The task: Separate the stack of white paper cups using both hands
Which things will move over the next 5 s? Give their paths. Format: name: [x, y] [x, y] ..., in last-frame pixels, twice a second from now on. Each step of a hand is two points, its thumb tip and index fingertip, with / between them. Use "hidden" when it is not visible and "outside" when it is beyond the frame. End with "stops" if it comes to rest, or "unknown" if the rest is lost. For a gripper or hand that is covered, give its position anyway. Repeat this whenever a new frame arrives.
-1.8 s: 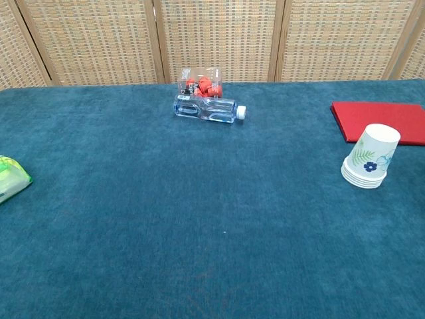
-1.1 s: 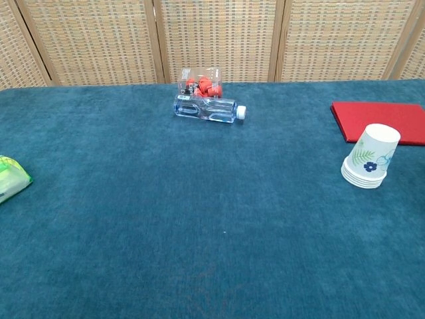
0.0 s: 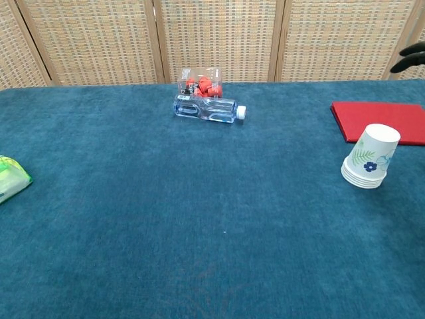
white floral paper cups: [372, 153] [372, 153] [372, 153] [372, 153] [371, 153] [340, 128] [300, 108] [240, 100] [206, 87] [200, 76] [186, 61]
white floral paper cups: [369, 159] [369, 159] [369, 159] [369, 159] [367, 158] [336, 134] [295, 113] [234, 104] [200, 91] [194, 80] [180, 65]
right robot hand: [424, 128]/[391, 71] [406, 152]/[371, 104] [395, 158]/[363, 115] [385, 165]/[361, 132] [379, 165]/[362, 136] [346, 141]/[336, 108] [305, 120]/[303, 84] [243, 107]/[255, 71] [209, 93]/[229, 55] [202, 80]/[223, 42] [188, 64]/[210, 26]

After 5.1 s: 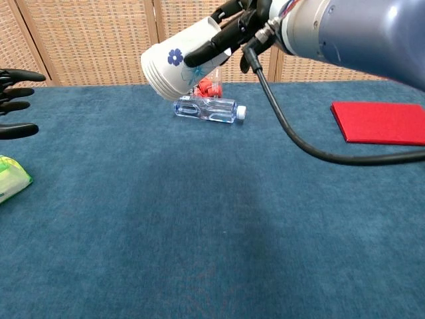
white floral paper cups: [183, 57] [187, 53] [189, 52] [183, 58] [188, 63] [187, 66] [187, 71] [189, 76] [194, 76] [217, 66] [255, 69]
white floral paper cups: [177, 61] [181, 57] [183, 56] [177, 62] [182, 67] [181, 70] [182, 75] [183, 79] [177, 86] [147, 108] [126, 102]
left robot hand: [37, 129]/[44, 78] [74, 106]/[77, 76] [102, 96]/[99, 80] [127, 96]/[119, 86] [139, 89]/[134, 82] [151, 93]/[147, 86] [161, 94]/[158, 87] [167, 96]/[164, 89] [163, 96]/[160, 89] [143, 96]/[136, 90] [128, 91]/[111, 90]
right robot hand: [185, 60]/[207, 22] [189, 57]/[211, 19] [191, 56]/[212, 17] [185, 62]/[206, 23] [190, 66]/[211, 28] [189, 69]/[210, 30] [189, 75]/[209, 35] [191, 80]/[209, 40] [196, 80]/[213, 41] [218, 71]/[234, 33] [256, 74]/[270, 37]

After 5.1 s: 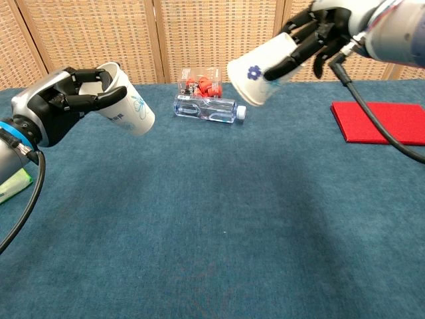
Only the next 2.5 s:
white floral paper cups: [263, 70] [331, 106] [359, 124] [361, 145] [353, 155] [352, 156]
white floral paper cups: [122, 100] [110, 110] [120, 120] [134, 135] [136, 140] [134, 139]
left robot hand: [126, 90]/[106, 90] [126, 114]/[109, 108] [140, 129]/[135, 120] [123, 141]/[128, 98] [58, 140]/[71, 65] outside
right robot hand: [264, 76]/[278, 38] [335, 116]/[333, 80] [366, 134]/[358, 101] [385, 144]/[371, 106] [411, 140]/[389, 84] outside

